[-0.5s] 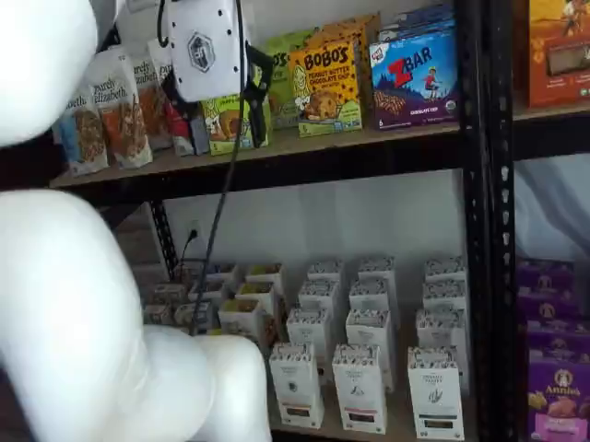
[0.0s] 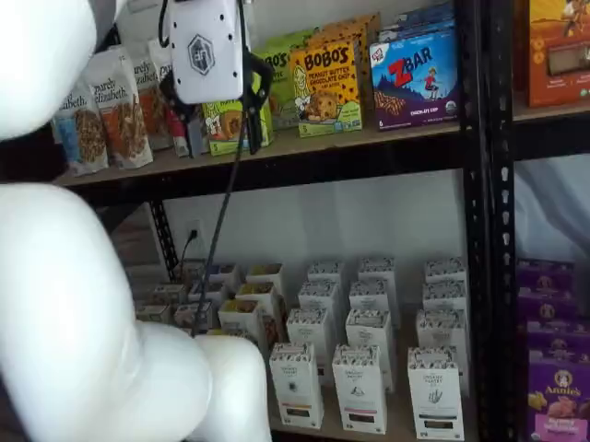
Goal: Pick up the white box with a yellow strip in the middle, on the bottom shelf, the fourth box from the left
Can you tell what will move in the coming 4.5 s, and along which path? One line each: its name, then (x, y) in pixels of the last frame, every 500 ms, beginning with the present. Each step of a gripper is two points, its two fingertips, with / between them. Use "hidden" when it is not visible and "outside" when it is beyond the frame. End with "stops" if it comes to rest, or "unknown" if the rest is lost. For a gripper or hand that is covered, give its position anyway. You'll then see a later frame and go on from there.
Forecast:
gripper: (198, 142)/(253, 139) (205, 162)/(258, 158) (206, 191)/(256, 188) (209, 212)/(257, 210) (223, 228)/(267, 224) (228, 241)/(271, 239) (232, 255)/(273, 254) (246, 278)/(285, 278) (247, 297)/(284, 299) (247, 313)/(282, 314)

